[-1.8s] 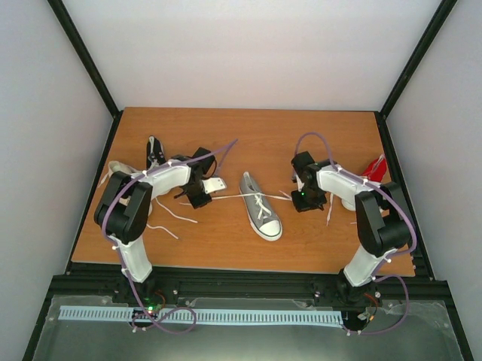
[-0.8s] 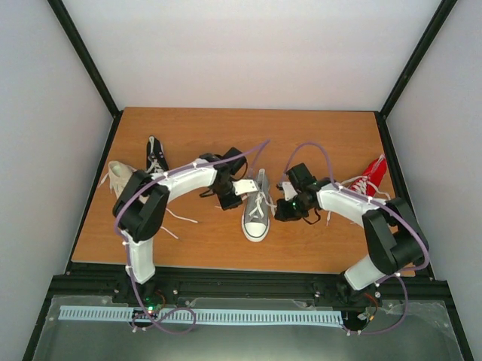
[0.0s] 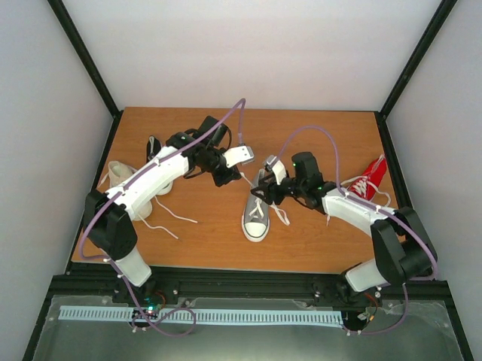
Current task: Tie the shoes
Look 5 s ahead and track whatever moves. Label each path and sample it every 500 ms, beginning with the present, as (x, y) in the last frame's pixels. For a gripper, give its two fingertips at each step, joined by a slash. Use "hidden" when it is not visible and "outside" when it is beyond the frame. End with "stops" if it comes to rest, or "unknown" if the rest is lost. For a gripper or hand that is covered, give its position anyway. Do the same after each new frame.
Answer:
robot's left gripper: (240, 178)/(240, 178) (241, 176)/(242, 176) (247, 215)/(247, 221) (238, 183)/(239, 192) (253, 183)/(254, 191) (257, 186)/(258, 192) (261, 189)/(261, 191) (258, 193)/(258, 193) stops
robot's right gripper: (252, 191)/(260, 182) (252, 185)/(254, 184) (256, 179)/(256, 179) (257, 180)/(257, 180) (257, 181)/(258, 181) (258, 181)/(258, 181) (258, 181)/(259, 181) (263, 182)/(270, 177) (278, 201)/(291, 198) (274, 206)/(279, 204) (288, 179)/(288, 179)

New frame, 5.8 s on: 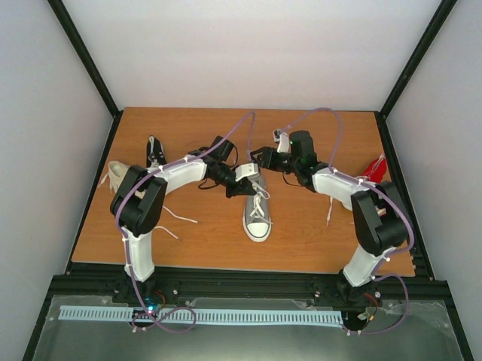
robot's left gripper: (256, 194)/(256, 194) (256, 194)/(256, 194) (256, 194)/(256, 194) (256, 193)/(256, 193) (242, 166)/(242, 187) (235, 153)/(233, 174) (229, 178)/(229, 178) (237, 198)/(237, 198) (263, 204)/(263, 204) (258, 187)/(258, 188) (272, 197)/(272, 197)
robot's right gripper: (249, 155)/(257, 158) (263, 172)/(270, 170) (250, 184)/(256, 182) (252, 185)/(254, 184) (254, 184)/(255, 184) (255, 185)/(255, 185) (256, 185)/(256, 185) (259, 180)/(259, 180) stops

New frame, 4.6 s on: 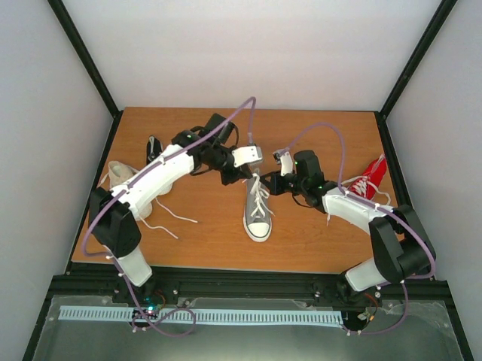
robot's left gripper: (252, 178)/(252, 178) (273, 199)/(273, 199) (275, 210)/(275, 211) (277, 206)/(277, 208) (272, 205)/(272, 219) (255, 186)/(256, 201) (251, 182)/(256, 202) (257, 183)/(260, 198) (260, 190)/(260, 194) stops
robot's right gripper: (260, 179)/(260, 179) (263, 182)/(263, 182) (263, 181)/(263, 180) (266, 184)/(266, 184) (264, 182)/(264, 182) (264, 182)/(264, 182) (260, 183)/(261, 183) (260, 185)/(260, 185) (258, 185)/(262, 184) (263, 187)/(271, 185) (263, 190)/(264, 190)

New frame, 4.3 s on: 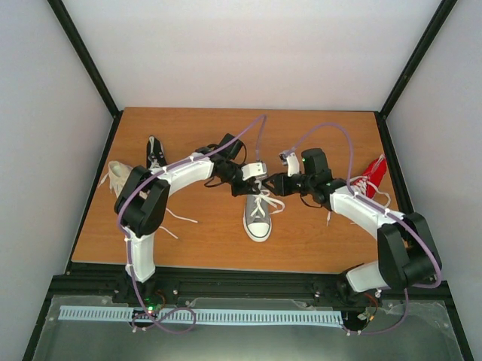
robot's left gripper: (259, 191)/(260, 194) (259, 191)/(260, 194) (259, 189)/(260, 196) (259, 184)/(255, 203) (261, 191)/(260, 195) (261, 189)/(261, 189) (260, 188)/(260, 190) (260, 189)/(259, 191) (259, 190)/(259, 192) (259, 188)/(259, 194) (256, 190)/(256, 195)
robot's right gripper: (263, 183)/(270, 181) (263, 189)/(265, 189) (263, 189)/(264, 189) (263, 190)/(264, 190) (263, 190)/(264, 190) (263, 191)/(265, 191) (268, 183)/(270, 183) (262, 190)/(263, 190) (260, 191)/(261, 191) (262, 187)/(262, 187) (264, 187)/(264, 187)

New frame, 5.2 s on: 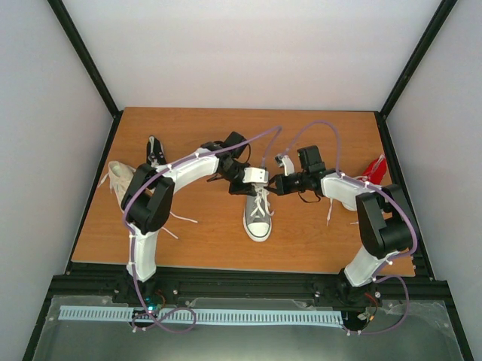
robot's left gripper: (256, 189)/(255, 195) (256, 186)/(256, 187) (250, 185)/(250, 186) (243, 188)/(243, 189) (243, 187)/(243, 187) (241, 185)/(241, 186) (242, 184)/(242, 184) (242, 184)/(242, 184) (242, 184)/(242, 184) (238, 187)/(238, 188) (235, 186)/(238, 194)
robot's right gripper: (264, 187)/(265, 187) (266, 186)/(266, 186) (271, 184)/(271, 184) (278, 192)/(279, 192) (279, 202)/(279, 202) (277, 204)/(277, 204) (273, 211)/(273, 211) (274, 213)/(275, 213) (275, 215)/(276, 215) (275, 193)/(276, 193) (269, 177)/(276, 176)

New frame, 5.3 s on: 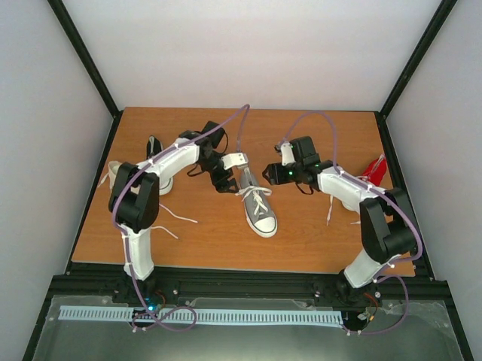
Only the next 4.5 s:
robot's left gripper: (231, 175)/(237, 192) (231, 179)/(235, 189) (231, 184)/(236, 194) (237, 168)/(245, 180) (240, 170)/(246, 177) (244, 172)/(245, 173) stops
robot's right gripper: (263, 175)/(277, 172) (256, 188)/(261, 186) (255, 200)/(260, 198) (256, 196)/(260, 194) (258, 197)/(258, 197) (263, 205)/(263, 205) (266, 205)/(272, 203) (244, 199)/(254, 198) (242, 194)/(249, 195) (246, 194)/(248, 194)

